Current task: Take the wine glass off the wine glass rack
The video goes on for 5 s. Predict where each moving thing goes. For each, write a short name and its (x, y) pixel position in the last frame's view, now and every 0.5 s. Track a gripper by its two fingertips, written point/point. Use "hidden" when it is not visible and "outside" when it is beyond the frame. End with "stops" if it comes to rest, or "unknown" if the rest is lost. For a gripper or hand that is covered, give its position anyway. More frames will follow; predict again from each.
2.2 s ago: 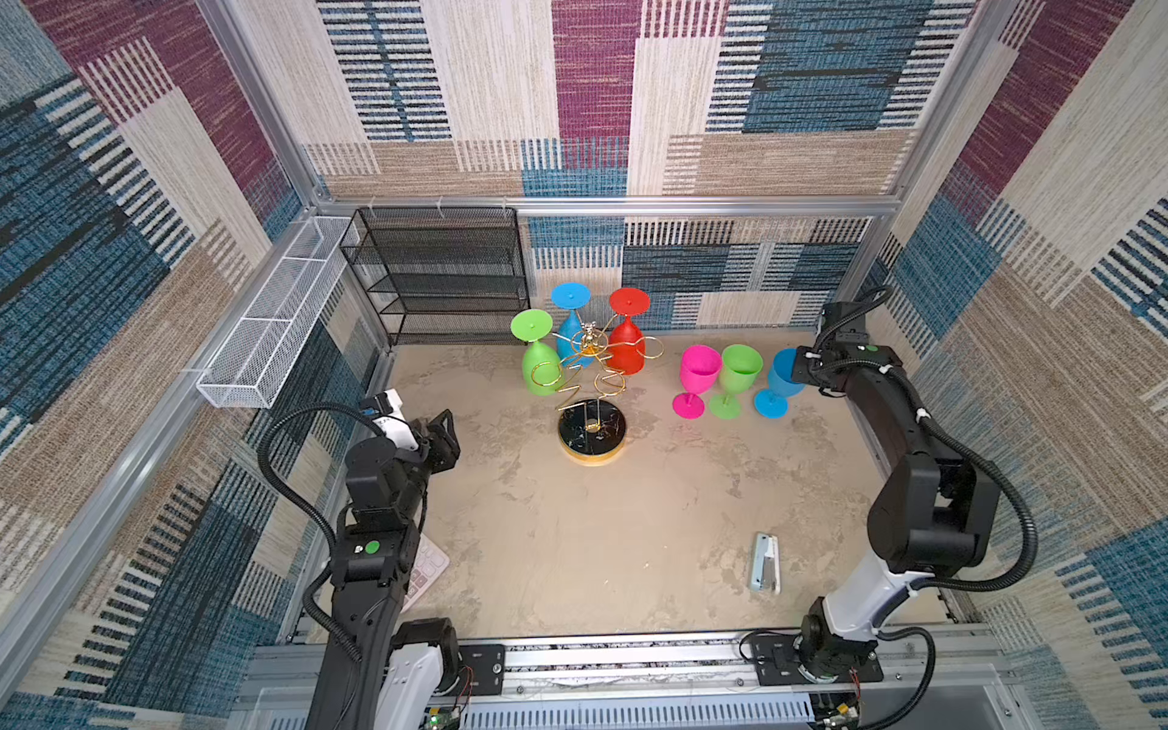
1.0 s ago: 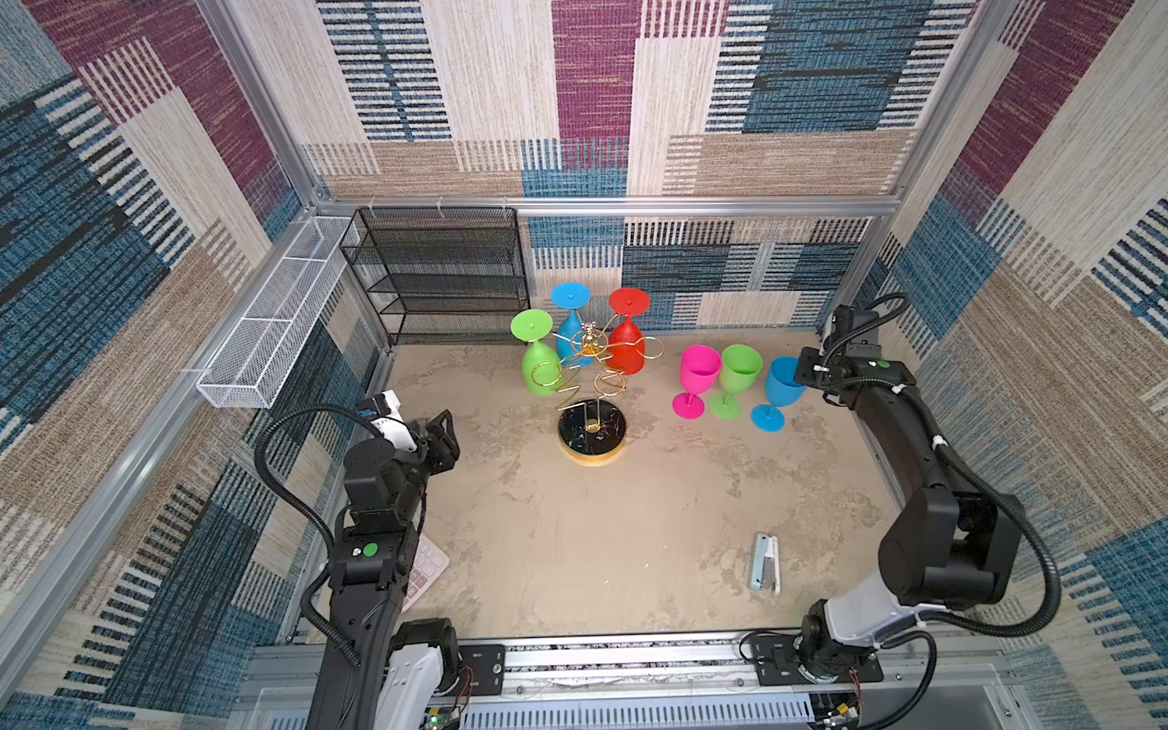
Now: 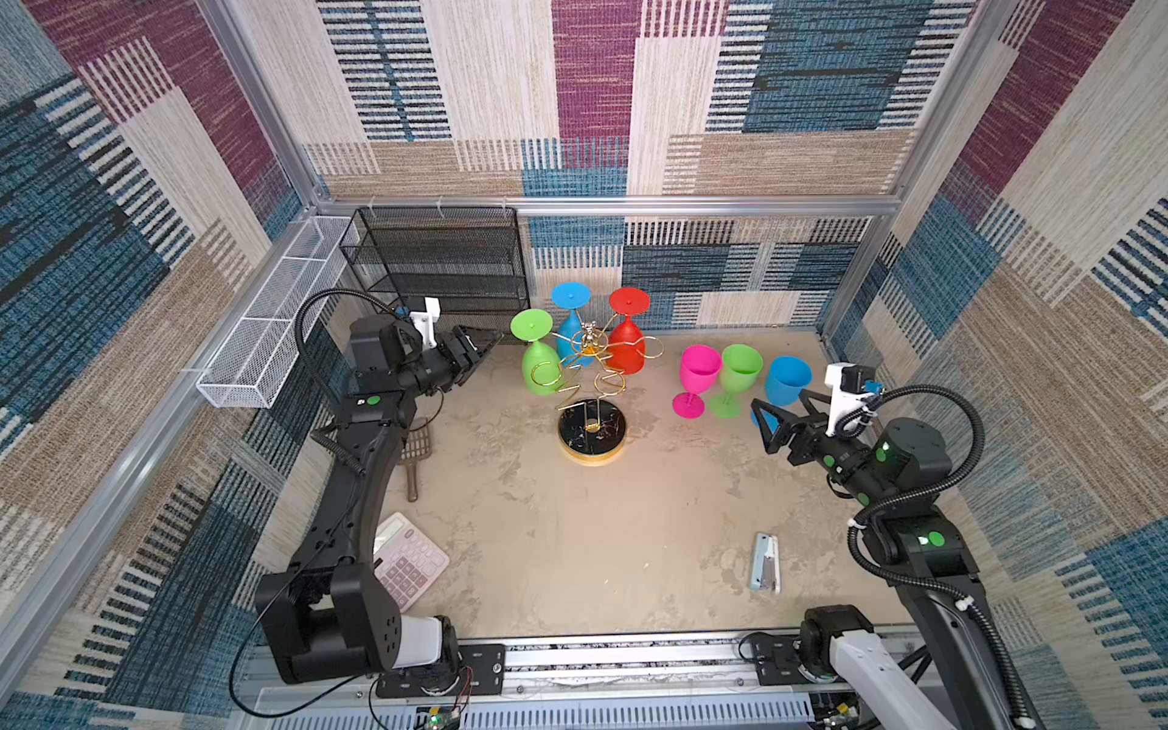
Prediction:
green wine glass: (538, 354) (538, 354) (538, 354) (535, 352) (526, 341) (531, 336) (546, 341) (544, 330) (513, 313) (462, 296) (513, 305)
robot's left gripper: (489, 349)/(500, 334) (507, 334)/(521, 320) (517, 333)/(527, 323) (522, 328)/(525, 325) (524, 322)/(525, 321) (527, 317)/(527, 316) (542, 322)/(543, 321) (546, 314)/(547, 313) (502, 296)/(502, 295) (435, 285)/(435, 284) (473, 296)/(472, 295)
robot's right gripper: (753, 402)/(798, 393) (699, 430)/(735, 400) (682, 434)/(716, 405) (677, 434)/(709, 405) (675, 434)/(707, 405) (673, 432)/(705, 404) (672, 430)/(704, 403) (672, 430)/(704, 403) (668, 423)/(701, 396) (623, 421)/(658, 378) (568, 380)/(607, 324)

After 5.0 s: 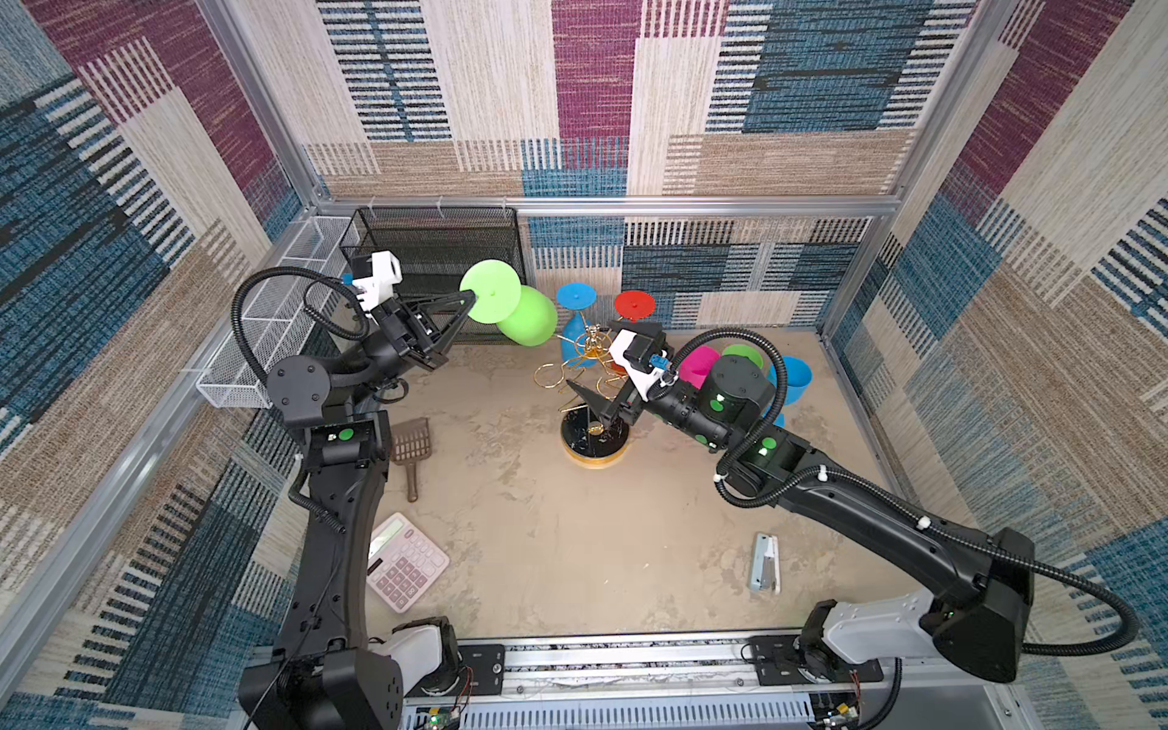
green wine glass: (513, 305) (540, 318) (546, 318) (548, 318) (560, 324) (587, 340) (613, 356) (604, 382) (594, 393) stops
robot's left gripper: (473, 296)/(472, 295) (504, 303)/(503, 302) (508, 302)/(507, 301) (510, 302)/(510, 301) (511, 298)/(506, 292) (507, 296)/(503, 291) (517, 335)/(531, 349) (538, 350)/(550, 373) (548, 354)/(560, 377) (556, 359)/(564, 377) (555, 364)/(556, 367)
robot's right gripper: (568, 380)/(607, 324) (532, 358)/(568, 303) (532, 341)/(567, 292) (536, 342)/(565, 302) (542, 344)/(570, 304) (565, 341)/(596, 306) (603, 407)/(632, 378) (591, 436)/(617, 408) (586, 444)/(610, 415) (580, 454)/(603, 424) (575, 456)/(604, 419)

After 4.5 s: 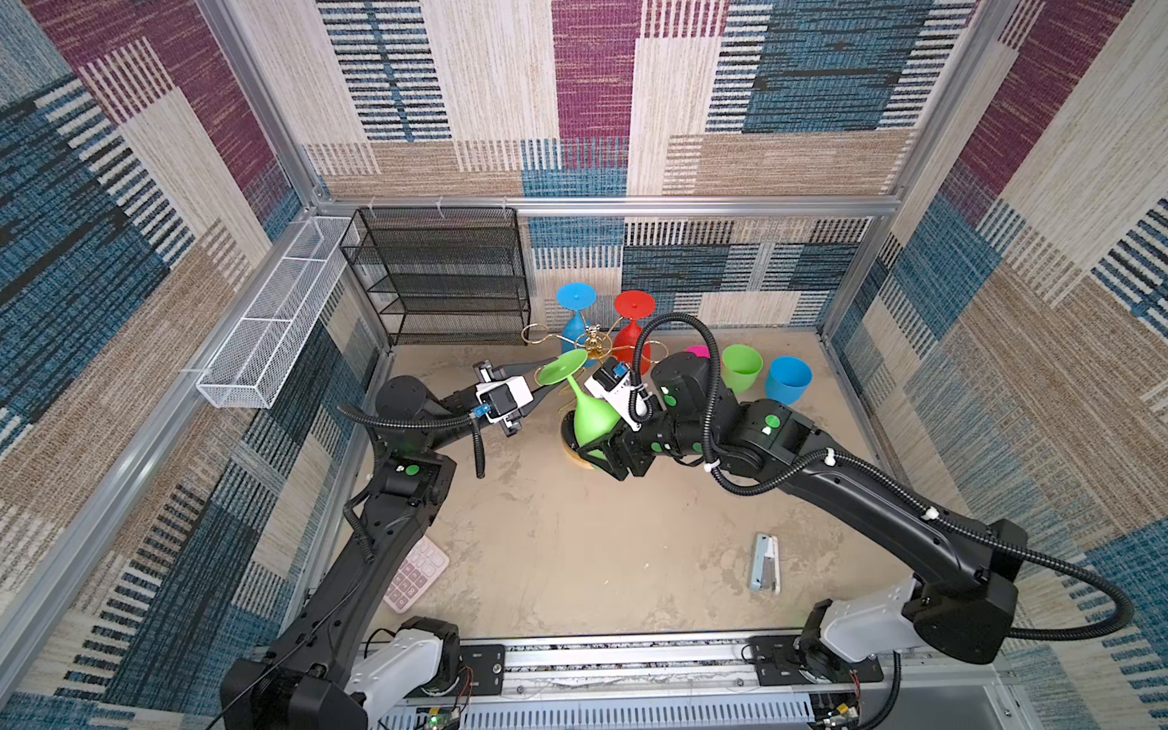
green wine glass: (584, 401) (588, 399) (582, 390) (571, 378) (568, 377) (588, 410) (623, 463) (678, 476) (692, 449) (701, 433) (695, 427)
robot's left gripper: (556, 359)/(564, 377) (555, 364)/(556, 367) (525, 357)/(526, 358) (513, 366)/(514, 367) (513, 370)/(515, 371) (494, 364)/(525, 377) (441, 369)/(488, 372) (404, 376)/(454, 369) (401, 390)/(451, 382) stops
robot's right gripper: (580, 454)/(603, 424) (575, 456)/(604, 419) (651, 389)/(684, 360) (637, 401)/(657, 387) (604, 383)/(614, 377) (626, 371)/(628, 370) (652, 447)/(654, 445) (707, 475)/(709, 474) (720, 438)/(723, 437) (724, 427)/(726, 427) (718, 424)/(730, 422)

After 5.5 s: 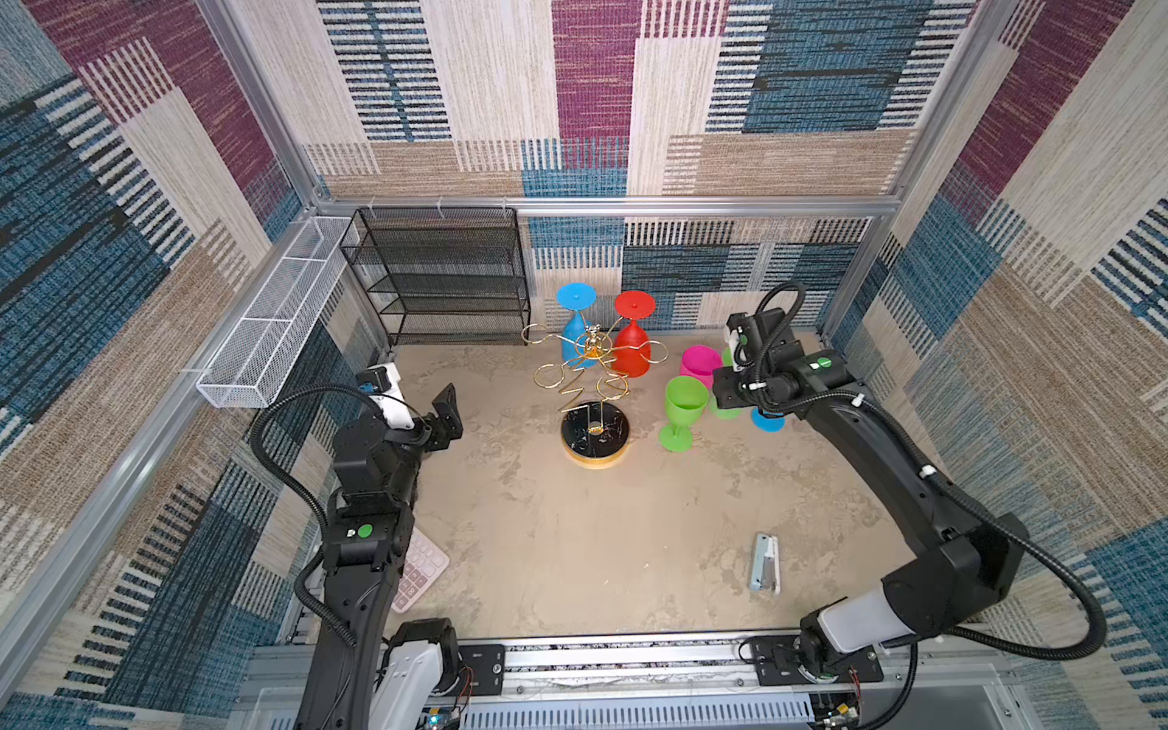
red wine glass: (633, 336) (633, 336) (633, 336) (633, 336) (631, 321) (639, 312) (626, 318) (632, 325) (659, 313) (681, 280) (646, 286)
robot's left gripper: (402, 395)/(451, 387) (402, 396)/(451, 388) (404, 396)/(453, 388) (404, 396)/(453, 389) (403, 396)/(452, 389) (403, 396)/(452, 389) (403, 396)/(452, 389) (402, 396)/(452, 389) (402, 396)/(450, 389) (478, 355)/(498, 361) (554, 336)/(560, 349)
robot's right gripper: (715, 388)/(743, 385) (699, 324)/(725, 325) (662, 303)/(675, 308) (647, 299)/(654, 303) (645, 300)/(647, 301) (646, 295)/(646, 296) (635, 301)/(636, 301) (638, 314)/(639, 315) (666, 304)/(667, 304) (701, 274)/(703, 274) (654, 296)/(655, 295)

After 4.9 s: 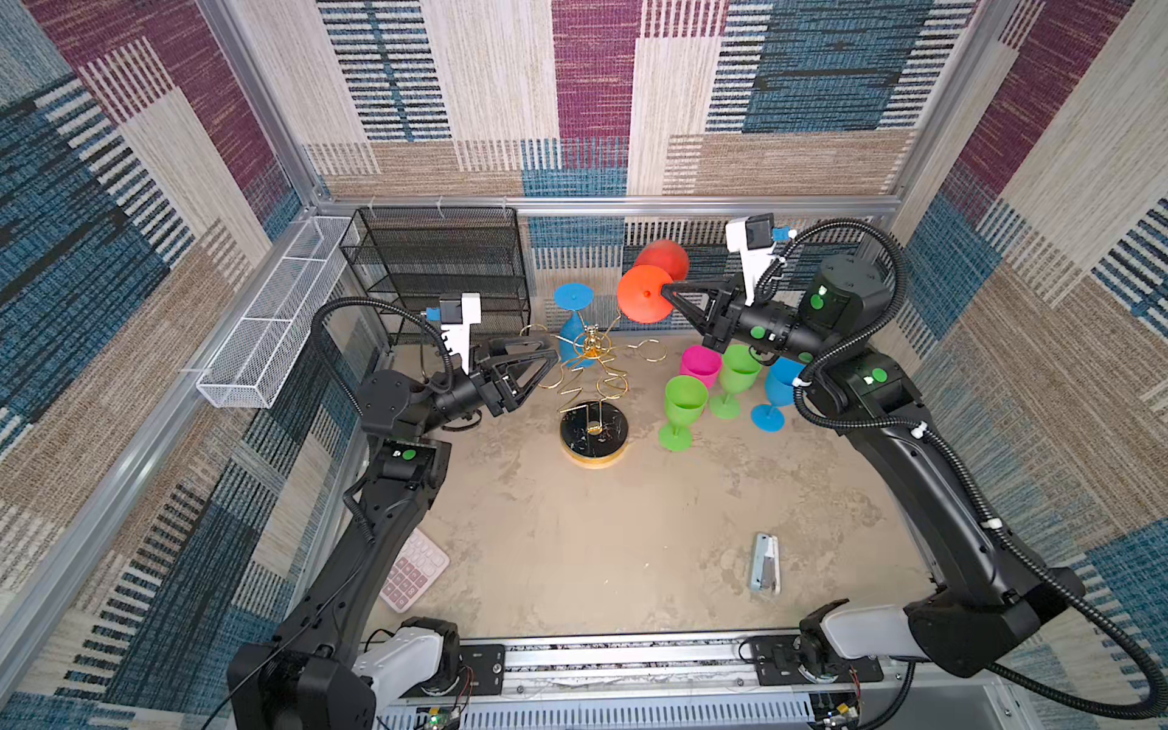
red wine glass: (653, 281) (616, 304) (585, 322) (580, 319) (577, 322) (578, 323) (577, 319) (590, 309) (610, 311) (608, 335) (595, 356)
robot's left gripper: (548, 339)/(555, 354) (570, 332)/(573, 346) (578, 337)/(579, 344) (574, 331)/(574, 331) (568, 324)/(568, 324) (565, 323)/(564, 322) (562, 319)/(562, 319) (563, 318)/(559, 312) (512, 308)/(522, 314) (531, 328)/(552, 354) (536, 324)/(555, 350)
robot's right gripper: (663, 289)/(664, 288) (617, 324)/(618, 322) (595, 332)/(596, 331) (597, 347)/(614, 323) (622, 378)/(661, 329) (578, 355)/(614, 304) (560, 342)/(592, 297) (569, 339)/(594, 304) (598, 340)/(627, 307) (597, 384)/(624, 354) (584, 411)/(609, 382)

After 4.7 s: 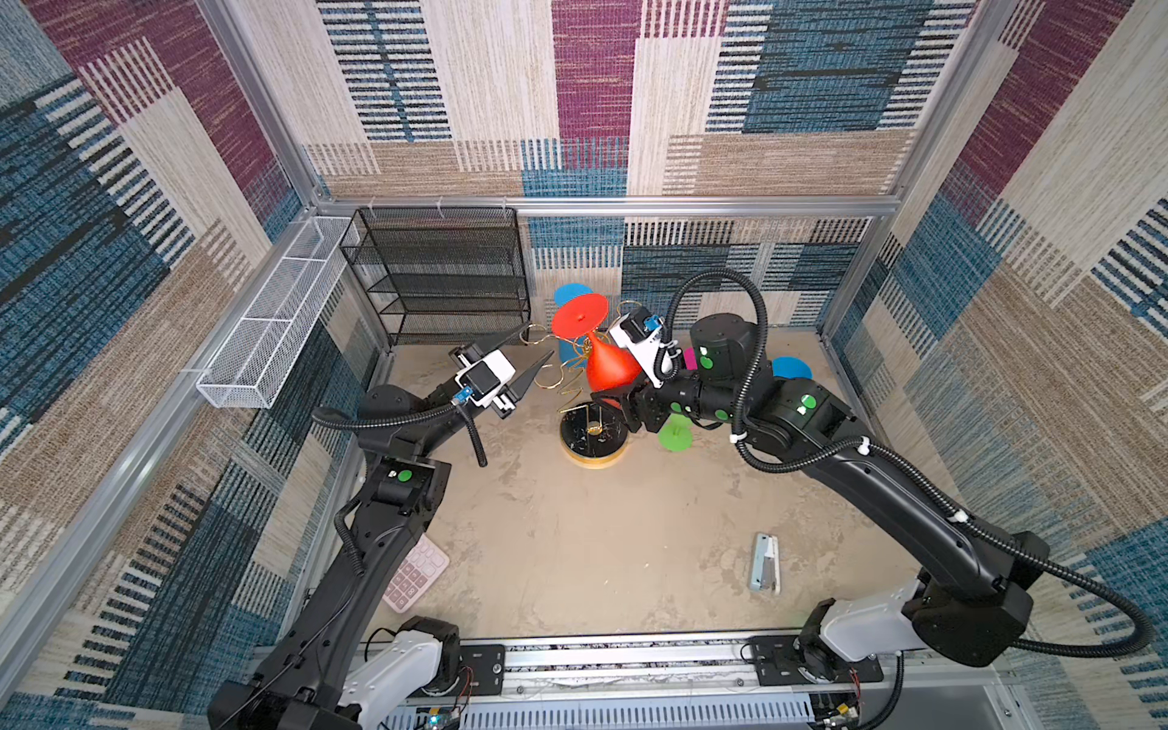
red wine glass: (600, 349) (591, 360) (582, 372) (584, 365) (554, 359) (562, 364) (579, 357) (630, 404) (651, 467) (664, 473) (668, 467)
robot's left gripper: (530, 323)/(552, 350) (544, 333)/(559, 355) (546, 342)/(548, 345) (512, 342)/(514, 343) (486, 359)/(488, 360) (494, 363)/(495, 363) (486, 363)/(504, 369) (433, 381)/(480, 380) (405, 390)/(447, 378) stops
robot's right gripper: (593, 396)/(619, 366) (579, 416)/(604, 387) (579, 420)/(604, 388) (612, 386)/(647, 344) (643, 375)/(666, 355) (603, 362)/(617, 351) (608, 356)/(609, 355) (681, 384)/(682, 382) (681, 455)/(683, 454) (689, 460)/(691, 460) (690, 455)/(693, 454)

